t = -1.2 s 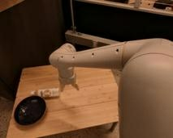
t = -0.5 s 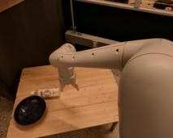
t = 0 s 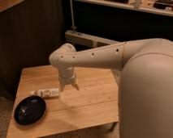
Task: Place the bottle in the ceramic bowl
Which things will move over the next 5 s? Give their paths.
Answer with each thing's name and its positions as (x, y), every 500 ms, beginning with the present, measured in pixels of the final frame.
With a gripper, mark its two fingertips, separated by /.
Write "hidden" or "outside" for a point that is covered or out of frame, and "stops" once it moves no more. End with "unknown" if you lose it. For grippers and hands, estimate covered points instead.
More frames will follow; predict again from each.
robot's right gripper: (61, 90)/(78, 88) (61, 90)/(78, 88) (61, 89)/(78, 87) (61, 90)/(74, 82) (56, 92)/(65, 80) (50, 89)/(59, 76) (50, 89)/(59, 76) (53, 86)/(58, 73) (57, 82)/(54, 69) (53, 91)/(49, 78) (54, 95)/(52, 82)

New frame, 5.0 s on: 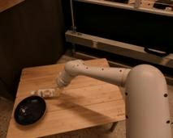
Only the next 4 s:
white-labelled plastic bottle: (46, 93) (46, 93) (45, 94) (44, 94) (41, 95) (34, 99) (33, 103) (32, 106) (28, 108)
robot's right gripper: (54, 95)/(52, 82) (52, 96)/(50, 83) (51, 97)/(49, 84) (50, 94)/(49, 89) (48, 90)/(48, 89) (42, 93)/(42, 92) (41, 101)/(38, 95) (42, 107)/(35, 95) (40, 109)/(33, 97)

